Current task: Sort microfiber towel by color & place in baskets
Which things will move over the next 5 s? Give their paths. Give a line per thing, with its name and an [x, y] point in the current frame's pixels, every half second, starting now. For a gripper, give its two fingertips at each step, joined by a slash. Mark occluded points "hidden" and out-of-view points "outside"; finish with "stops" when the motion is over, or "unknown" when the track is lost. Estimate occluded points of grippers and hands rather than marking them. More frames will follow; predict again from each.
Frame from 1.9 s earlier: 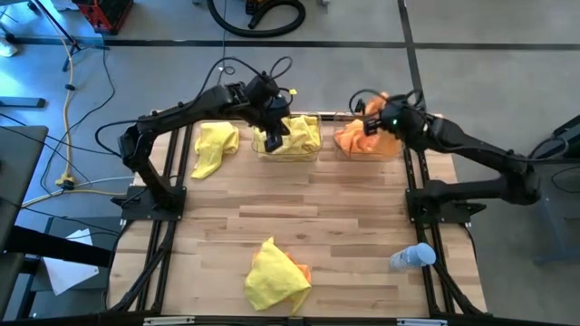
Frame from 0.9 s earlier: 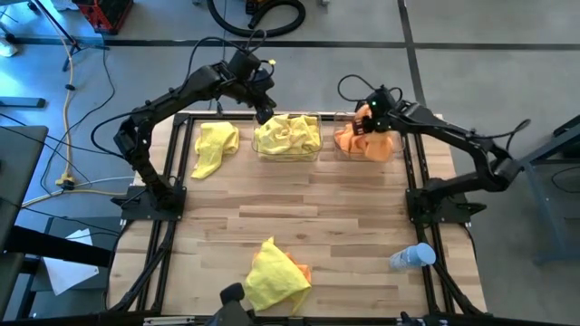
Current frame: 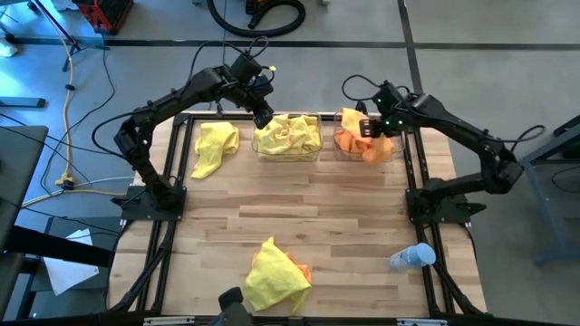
orange microfiber towel: [367, 136] [365, 136] [364, 138] [363, 134] [366, 121] [379, 117] [375, 128] [371, 135] [367, 138] stops
robot's right gripper: [371, 133]/[381, 133] [360, 138]/[361, 138] [356, 142]/[357, 141] [359, 125]/[361, 125] [378, 103]/[380, 102] [395, 96]/[397, 96] [381, 112]/[383, 111] [369, 121]/[376, 120] [363, 124]/[374, 123] [366, 138]/[375, 138] [363, 145]/[369, 143]

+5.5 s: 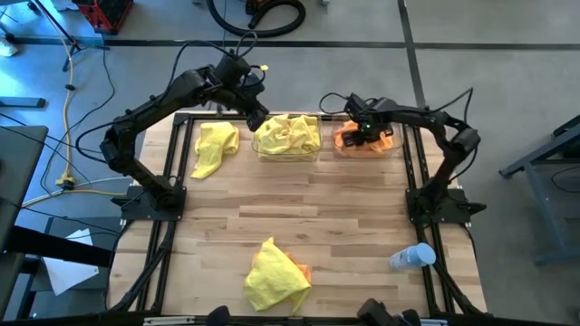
robot's left gripper: [267, 112]/[267, 112] [269, 116]/[269, 116] [270, 115]/[270, 115] [270, 117]/[270, 117] [271, 127]/[271, 127] [274, 136]/[274, 136] [274, 128]/[274, 128] [237, 119]/[245, 123] [217, 131]/[225, 132] [211, 135]/[219, 136] [217, 144]/[222, 145]
robot's right gripper: [359, 144]/[365, 142] [364, 136]/[370, 135] [364, 149]/[370, 149] [362, 149]/[368, 148] [367, 137]/[374, 136] [360, 148]/[365, 145] [348, 157]/[350, 151] [347, 153]/[349, 147] [351, 142]/[355, 138] [355, 135]/[359, 132] [353, 137]/[357, 135]

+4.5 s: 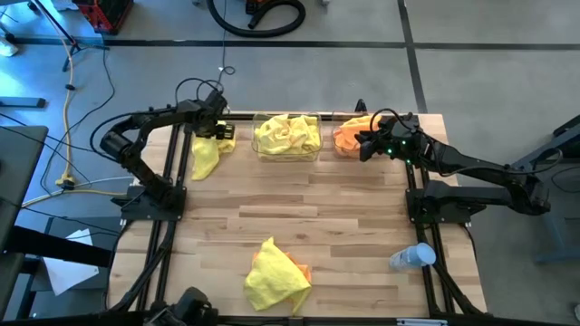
yellow microfiber towel: [211, 149] [213, 147] [234, 128] [277, 112] [286, 120] [292, 128] [291, 134] stops
robot's left gripper: [211, 135]/[219, 136] [217, 144]/[222, 145] [231, 118]/[231, 118] [272, 105]/[272, 105] [284, 113]/[284, 113] [305, 121]/[305, 121] [303, 142]/[303, 142] [300, 139]/[303, 144] [296, 118]/[301, 123] [283, 138]/[288, 141] [283, 138]/[289, 142]

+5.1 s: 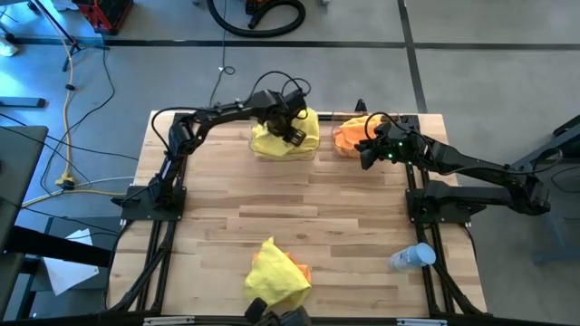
yellow microfiber towel: [275, 278] [275, 278] [275, 278] [275, 278] [275, 278] [275, 278] [275, 278] [275, 278] [275, 278] [278, 274] [283, 265]
robot's left gripper: [283, 136]/[289, 139] [290, 122]/[295, 126] [303, 131]/[308, 135] [303, 136]/[308, 140] [307, 126]/[312, 130] [316, 177]/[320, 183] [305, 202]/[307, 210] [271, 226]/[273, 234] [256, 230]/[258, 237] [254, 235]/[256, 242] [250, 232]/[252, 239]
robot's right gripper: [355, 145]/[359, 142] [356, 143]/[360, 140] [356, 143]/[360, 140] [356, 143]/[360, 140] [356, 143]/[360, 140] [351, 156]/[355, 151] [340, 186]/[341, 176] [318, 219]/[320, 206] [304, 262]/[301, 246] [293, 281]/[287, 267] [294, 268]/[293, 266]

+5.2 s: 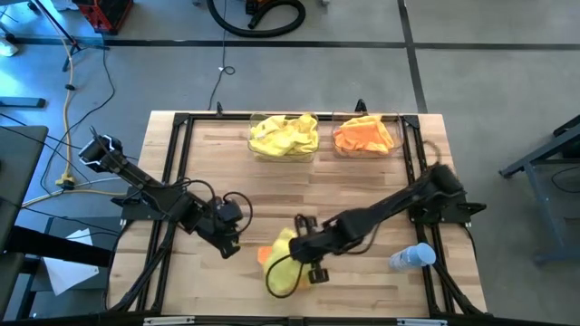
yellow microfiber towel: [285, 262] [292, 203] [288, 145] [283, 138] stops
robot's left gripper: [238, 227]/[241, 234] [244, 219]/[246, 226] [268, 197]/[269, 203] [263, 179]/[263, 179] [247, 171]/[247, 171] [238, 178]/[238, 178] [231, 179]/[231, 179] stops
robot's right gripper: [298, 257]/[298, 256] [307, 203]/[307, 203] [303, 137]/[303, 137] [285, 125]/[285, 125] [278, 127]/[278, 127] [278, 130]/[278, 130] [281, 131]/[281, 131] [287, 138]/[287, 138] [286, 133]/[291, 129] [285, 112]/[296, 109] [268, 130]/[279, 128]

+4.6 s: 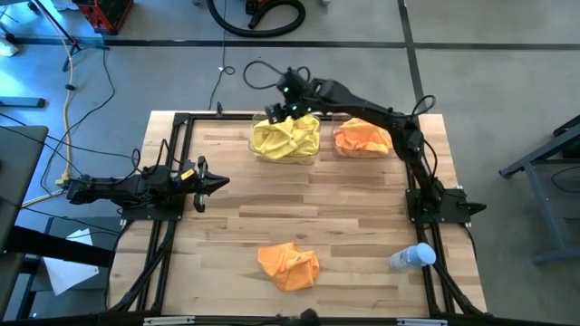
robot's right gripper: [278, 114]/[288, 111] [270, 135]/[280, 134] [266, 132]/[276, 131] [271, 130]/[281, 128] [276, 147]/[286, 146] [276, 148]/[286, 146] [262, 123]/[273, 121] [262, 136]/[272, 136] [260, 128]/[270, 128] [262, 159]/[273, 152] [281, 240]/[286, 227]

